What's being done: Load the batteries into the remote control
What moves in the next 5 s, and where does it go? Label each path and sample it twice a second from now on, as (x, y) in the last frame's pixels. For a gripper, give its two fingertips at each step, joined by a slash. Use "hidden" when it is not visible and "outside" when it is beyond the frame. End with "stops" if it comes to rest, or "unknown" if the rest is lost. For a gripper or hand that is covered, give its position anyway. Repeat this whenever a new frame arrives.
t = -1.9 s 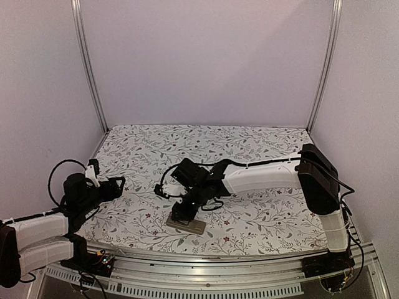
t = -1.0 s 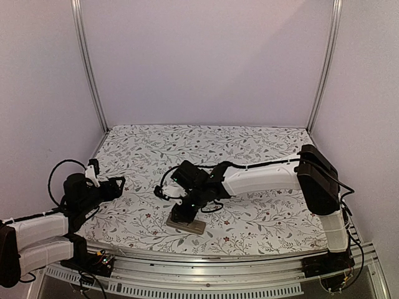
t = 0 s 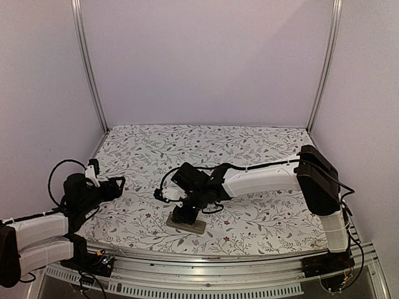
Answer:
robot's left gripper: (110, 183)/(124, 179) (110, 183)/(124, 179) (110, 183)/(124, 179) (110, 183)/(124, 179) (110, 183)/(124, 179) (110, 183)/(124, 179) (110, 183)/(124, 179) (109, 183)/(124, 179) (109, 183)/(124, 179) (109, 182)/(125, 178) (112, 173)/(126, 172)
robot's right gripper: (176, 219)/(178, 215) (176, 219)/(178, 215) (176, 221)/(180, 215) (176, 225)/(181, 215) (173, 217)/(177, 210) (171, 213)/(171, 213) (172, 215)/(172, 215) (176, 225)/(176, 225) (171, 209)/(171, 208) (175, 226)/(187, 207) (183, 228)/(188, 219)

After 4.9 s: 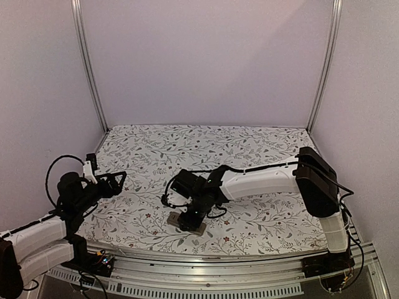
white remote control: (186, 224) (178, 207) (171, 193) (168, 193) (166, 161) (165, 129) (164, 107) (165, 106) (171, 118) (214, 162) (245, 201)
robot's left gripper: (110, 175)/(125, 173) (128, 152)/(136, 180) (159, 177)/(152, 201) (160, 185)/(158, 192) (159, 188)/(158, 194) (153, 129)/(156, 135) (154, 116)/(158, 121) (153, 114)/(158, 119) (151, 117)/(163, 131) (134, 146)/(154, 163) (122, 155)/(142, 167)
robot's right gripper: (183, 227)/(188, 219) (176, 210)/(180, 204) (167, 199)/(171, 192) (166, 202)/(169, 194) (163, 202)/(172, 184) (191, 119)/(209, 113) (177, 98)/(190, 104) (161, 100)/(169, 104) (163, 107)/(168, 110) (220, 146)/(230, 149) (240, 204)/(252, 203)

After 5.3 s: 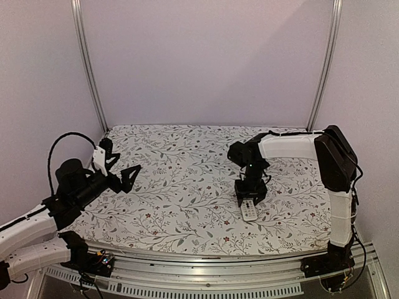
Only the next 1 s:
robot's left gripper: (120, 155)/(140, 167) (109, 152)/(130, 160) (83, 158)/(105, 157)
robot's right gripper: (240, 206)/(254, 205) (235, 180)/(259, 181) (300, 152)/(319, 163)

